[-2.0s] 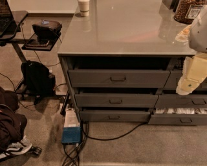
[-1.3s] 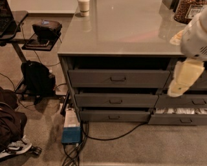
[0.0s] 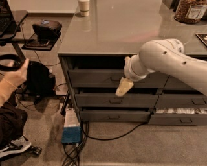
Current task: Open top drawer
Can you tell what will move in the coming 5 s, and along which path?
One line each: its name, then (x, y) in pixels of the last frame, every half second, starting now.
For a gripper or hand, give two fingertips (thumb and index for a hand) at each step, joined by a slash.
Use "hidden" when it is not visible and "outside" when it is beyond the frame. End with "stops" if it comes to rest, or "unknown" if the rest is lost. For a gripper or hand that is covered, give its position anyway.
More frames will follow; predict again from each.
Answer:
robot gripper: (126, 58)/(118, 95) (124, 55)/(115, 89) (123, 56)/(115, 89) (123, 57)/(115, 89) (129, 59)/(122, 92) (135, 61)/(131, 93) (137, 61)/(137, 92) (141, 61)/(141, 90) (144, 63)/(142, 92) (143, 66)/(140, 91) (142, 67)/(139, 85)
human hand: (12, 63)/(28, 59) (15, 70)/(31, 68) outside outside outside outside (1, 102)/(15, 100) (1, 106)/(14, 104) (0, 107)/(9, 106) (0, 104)/(7, 101) outside

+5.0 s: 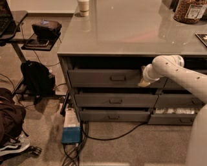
gray drawer: (119, 77) (119, 77) (119, 77) (119, 78) (119, 79) (119, 79) (119, 80) (119, 81) (119, 82) (119, 84) (120, 85)
robot gripper: (142, 67)/(139, 85) (142, 68)/(140, 82) (142, 69)/(140, 83) (142, 71)/(140, 84) (142, 72)/(140, 85) (142, 72)/(141, 85) (142, 74)/(141, 86) (142, 76)/(141, 88) (142, 78)/(141, 89) (143, 82)/(143, 94) (144, 85)/(144, 97)

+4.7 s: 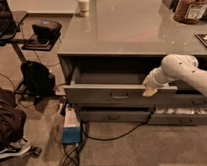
gray drawer: (119, 84) (120, 86) (120, 87) (120, 88) (120, 89) (120, 91) (121, 92) (120, 94) (121, 95) stops
robot gripper: (143, 84)/(143, 95) (145, 86)/(145, 98) (146, 89)/(146, 101) (146, 91)/(146, 103) (146, 93)/(147, 104) (148, 96)/(148, 108) (149, 98)/(149, 110) (150, 100)/(150, 112) (152, 103)/(152, 115) (153, 105)/(153, 116) (154, 105)/(154, 115)

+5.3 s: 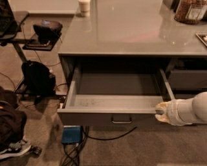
robot gripper: (156, 108)/(156, 116) (156, 109)/(156, 116) (159, 117)/(159, 120) (162, 116)/(162, 119) (165, 115)/(165, 118) (166, 104)/(167, 118) (163, 74)/(167, 118) (147, 70)/(154, 109) (139, 78)/(143, 97) (137, 84)/(138, 90) (140, 90)/(140, 94)

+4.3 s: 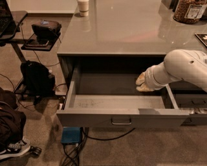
gray drawer: (121, 97) (121, 97) (121, 97) (121, 97) (121, 97) (121, 97) (121, 97) (121, 101) (121, 102) (122, 105) (122, 110)
robot gripper: (136, 83)/(137, 88) (139, 88)/(139, 93) (141, 94)/(142, 97) (144, 98)/(144, 102) (147, 100)/(147, 103) (146, 100)/(147, 103) (147, 100)/(147, 103) (147, 89)/(151, 115) (147, 87)/(153, 119) (149, 94)/(156, 126) (152, 101)/(161, 135)

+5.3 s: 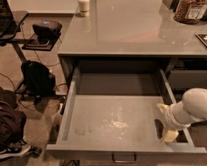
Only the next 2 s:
gray drawer: (123, 114) (123, 120) (124, 122) stops
robot gripper: (157, 105)/(163, 142) (164, 113)/(167, 155) (165, 113)/(169, 157) (167, 106)/(173, 152) (174, 93)/(184, 142)

